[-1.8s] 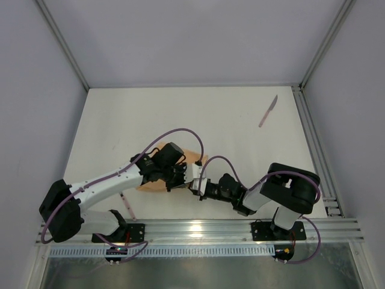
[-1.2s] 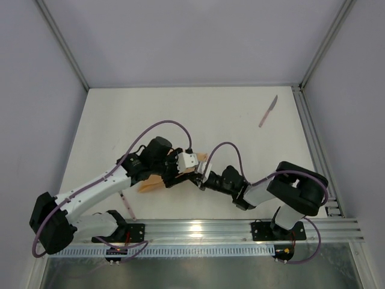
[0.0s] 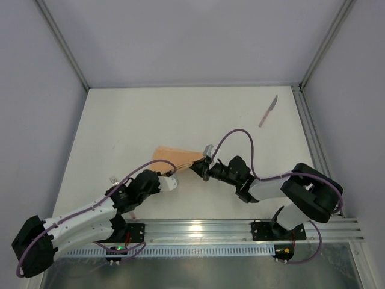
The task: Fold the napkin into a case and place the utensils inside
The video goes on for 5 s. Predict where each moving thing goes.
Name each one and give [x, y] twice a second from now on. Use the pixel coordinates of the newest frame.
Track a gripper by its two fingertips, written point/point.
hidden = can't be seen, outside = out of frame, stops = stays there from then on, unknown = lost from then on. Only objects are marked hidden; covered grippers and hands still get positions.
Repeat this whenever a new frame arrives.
peach cloth napkin: [173, 161] [172, 161] [168, 159] [163, 164] [157, 167] [154, 168] [150, 169] [166, 161] [176, 160] [178, 161] [180, 159]
robot's left gripper: [149, 176]/[150, 179] [143, 177]/[144, 179] [139, 174]/[139, 174] [124, 147]/[124, 147] [108, 142]/[108, 142] [97, 130]/[97, 130] [132, 130]/[132, 130] [165, 125]/[165, 125] [177, 129]/[178, 130] [179, 117]/[184, 130] [176, 167]/[177, 181]
robot's right gripper: [187, 163]/[187, 163] [187, 165]/[187, 165] [184, 163]/[184, 163] [175, 155]/[175, 155] [154, 167]/[154, 167] [134, 168]/[134, 168] [162, 167]/[162, 167] [192, 158]/[192, 158] [199, 162]/[199, 162] [202, 164]/[202, 164] [205, 164]/[205, 164]

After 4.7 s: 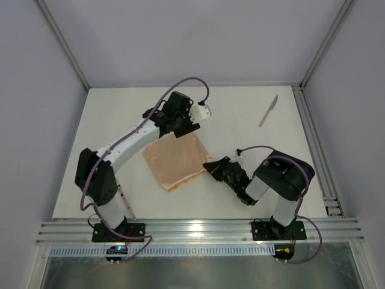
peach cloth napkin: [179, 161] [180, 159] [181, 157] [181, 157] [181, 157] [183, 161] [187, 169] [184, 171] [185, 170] [189, 164] [189, 155]
robot's left gripper: [178, 118]/[184, 131] [174, 173]/[175, 185] [177, 181]/[178, 193] [178, 181]/[179, 194] [177, 183]/[177, 194] [175, 184]/[175, 189] [163, 175]/[165, 189] [151, 178]/[155, 192] [149, 184]/[154, 199] [144, 149]/[151, 160] [149, 128]/[156, 141]
robot's right gripper: [204, 164]/[204, 164] [205, 163]/[205, 163] [207, 163]/[208, 165] [217, 159]/[226, 166] [211, 153]/[219, 155] [212, 164]/[213, 165] [211, 182]/[214, 182] [215, 158]/[226, 157] [200, 147]/[209, 144] [211, 161]/[222, 158] [218, 157]/[228, 156]

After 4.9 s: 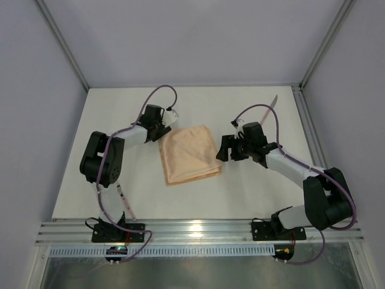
robot's left gripper: [146, 120]/[155, 133] [168, 159]/[171, 175] [167, 169]/[170, 185] [168, 166]/[172, 182] [171, 173]/[173, 188] [181, 172]/[182, 180] [181, 173]/[182, 178] [181, 176]/[181, 176] [179, 177]/[179, 179] [177, 177]/[178, 183] [192, 171]/[193, 176]
robot's right gripper: [217, 157]/[230, 156] [217, 164]/[225, 164] [220, 166]/[220, 166] [219, 166]/[219, 166] [217, 174]/[224, 174] [222, 182]/[227, 182] [219, 179]/[223, 179] stops

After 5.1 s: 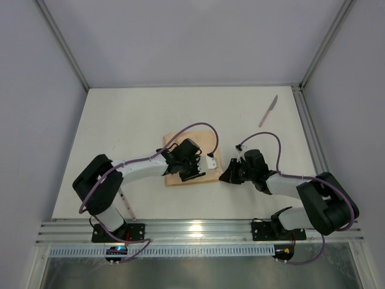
robot's left gripper: [193, 173]/[194, 178] [194, 178]/[194, 180] [194, 178]/[194, 178] [192, 179]/[192, 180] [191, 179]/[191, 183] [204, 175]/[205, 180] [207, 178]/[207, 180] [207, 179]/[207, 179] [206, 179]/[206, 179] [202, 181]/[203, 187] [187, 174]/[188, 189]
robot's right gripper: [220, 178]/[220, 178] [220, 178]/[220, 178] [220, 178]/[220, 178] [220, 179]/[220, 179] [220, 179]/[220, 179] [220, 179]/[220, 179] [220, 179]/[220, 179] [220, 179]/[220, 179] [220, 179]/[220, 179] [220, 179]/[221, 179] [223, 179]/[230, 180]

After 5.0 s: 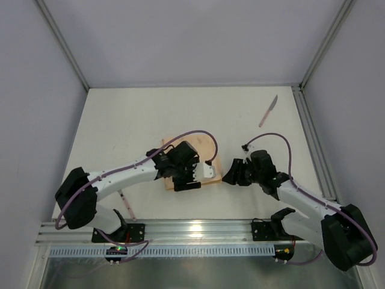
robot's left gripper: [187, 174]/[187, 189] [166, 182]/[165, 196] [167, 169]/[169, 178] [169, 180]/[171, 186] [169, 178]/[171, 187] [170, 182]/[167, 198] [169, 183]/[166, 197] [171, 187]/[171, 188] stops
robot's right gripper: [223, 179]/[230, 180] [221, 166]/[228, 165] [216, 157]/[217, 157] [213, 179]/[213, 179] [214, 180]/[214, 180] [214, 180]/[214, 180] [215, 180]/[215, 180] [215, 180]/[215, 180] [212, 168]/[215, 166] [205, 193]/[210, 178] [191, 196]/[198, 178]

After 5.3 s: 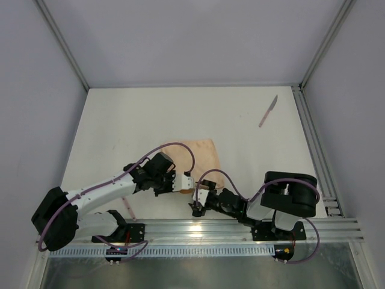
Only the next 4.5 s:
robot's left gripper: [170, 189]/[170, 189] [170, 189]/[170, 189] [169, 192]/[169, 192] [171, 187]/[170, 202] [178, 185]/[177, 196] [179, 188]/[179, 188] [178, 185]/[178, 185] stops
robot's right gripper: [188, 201]/[195, 182] [188, 198]/[194, 181] [196, 182]/[202, 173] [204, 185]/[207, 183] [204, 185]/[206, 183] [203, 182]/[205, 179] [203, 192]/[206, 181] [200, 196]/[204, 179] [197, 191]/[201, 179] [198, 186]/[198, 186]

